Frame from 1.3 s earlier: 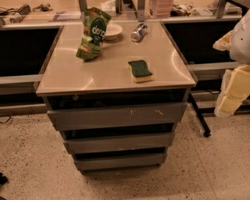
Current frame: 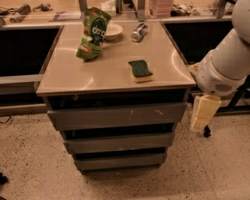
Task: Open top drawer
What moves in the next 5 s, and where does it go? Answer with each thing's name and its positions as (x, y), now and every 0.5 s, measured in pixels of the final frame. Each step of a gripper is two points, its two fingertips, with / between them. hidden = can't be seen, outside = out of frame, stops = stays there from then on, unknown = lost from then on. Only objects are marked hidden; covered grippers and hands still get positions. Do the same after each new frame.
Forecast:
gray top drawer: (117, 111) (117, 111) (117, 111) (117, 111) (117, 111) (117, 111) (117, 111) (117, 111) (117, 111) (117, 114) (118, 119)
robot gripper: (189, 68)/(195, 129) (178, 84)/(184, 139) (175, 90)/(180, 142) (168, 95)/(176, 145) (162, 99)/(171, 147) (155, 101)/(165, 147) (148, 101)/(159, 143) (144, 100)/(154, 140) (143, 101)/(154, 142) (143, 105)/(154, 148) (145, 110)/(155, 154)

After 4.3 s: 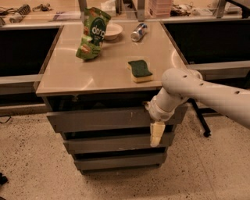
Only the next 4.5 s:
gray top drawer: (117, 113) (117, 117) (118, 120) (118, 122) (118, 126) (118, 128) stops
robot gripper: (143, 103)/(154, 146) (144, 108)/(155, 152) (144, 112)/(155, 157) (142, 115)/(154, 160) (141, 121)/(154, 162) (140, 124)/(155, 166) (140, 125)/(155, 167) (141, 121)/(156, 165) (143, 104)/(158, 153) (145, 90)/(159, 143)

